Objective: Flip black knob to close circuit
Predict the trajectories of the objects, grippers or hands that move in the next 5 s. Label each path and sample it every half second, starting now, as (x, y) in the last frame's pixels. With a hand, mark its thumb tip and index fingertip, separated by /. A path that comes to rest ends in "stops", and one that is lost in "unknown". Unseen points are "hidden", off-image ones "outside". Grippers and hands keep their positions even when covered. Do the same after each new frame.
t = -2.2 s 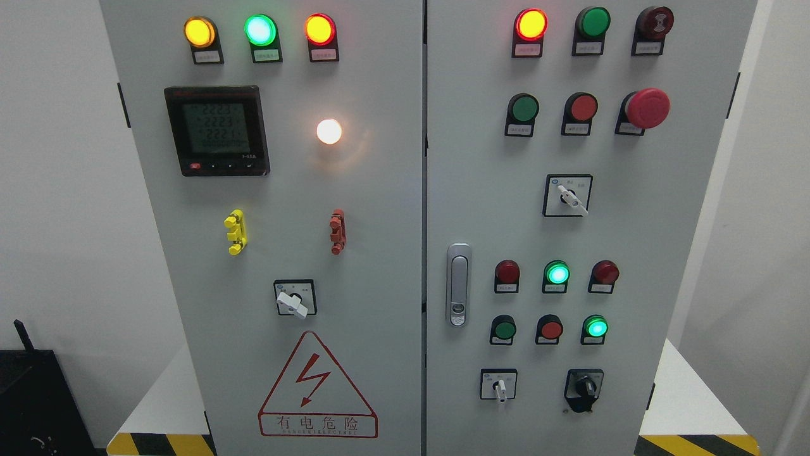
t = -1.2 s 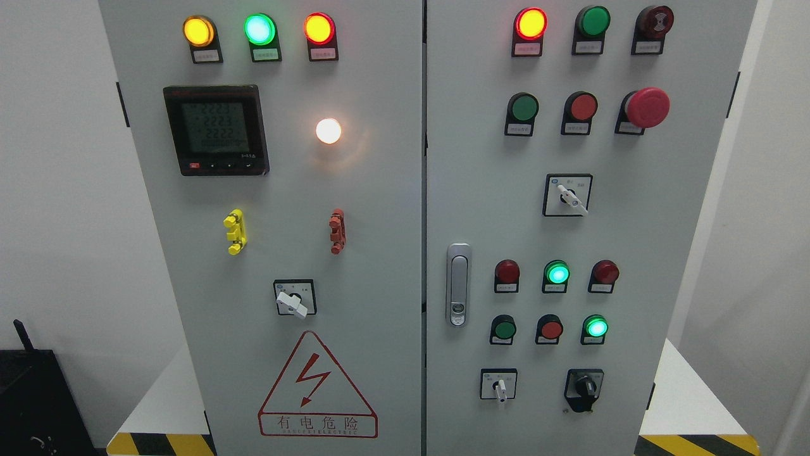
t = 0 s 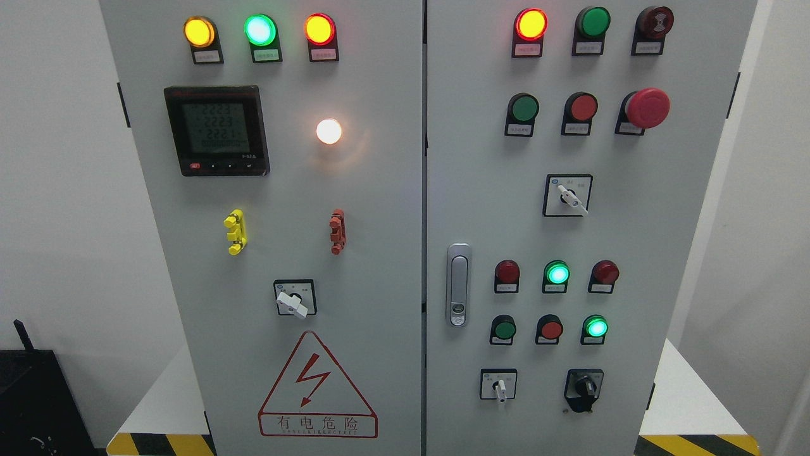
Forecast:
robot hand: outside outside outside outside outside outside outside outside (585, 455)/(638, 439) (579, 446)/(630, 428) (578, 432)/(627, 418)

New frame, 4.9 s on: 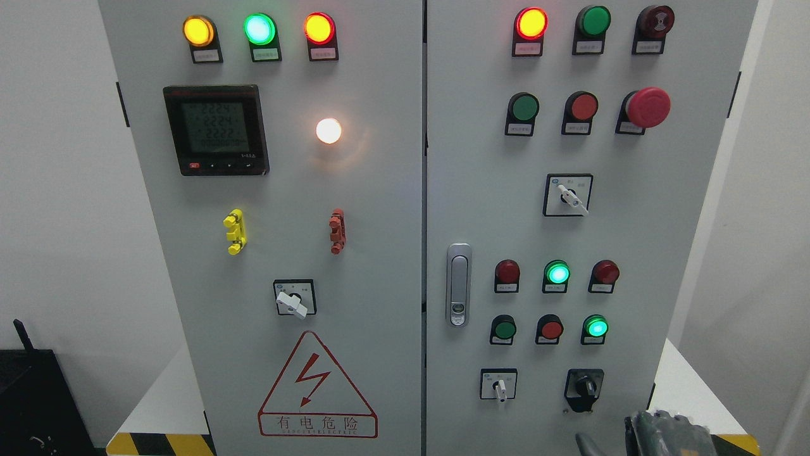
robot hand: (578, 434)/(628, 419) (574, 422)/(624, 411) (567, 410)/(618, 403) (565, 407)/(615, 398) (571, 405)/(623, 394) (576, 405)/(628, 393) (582, 405)/(634, 392) (587, 404)/(639, 391) (592, 405)/(644, 393) (590, 408)/(642, 401) (585, 412)/(634, 408)

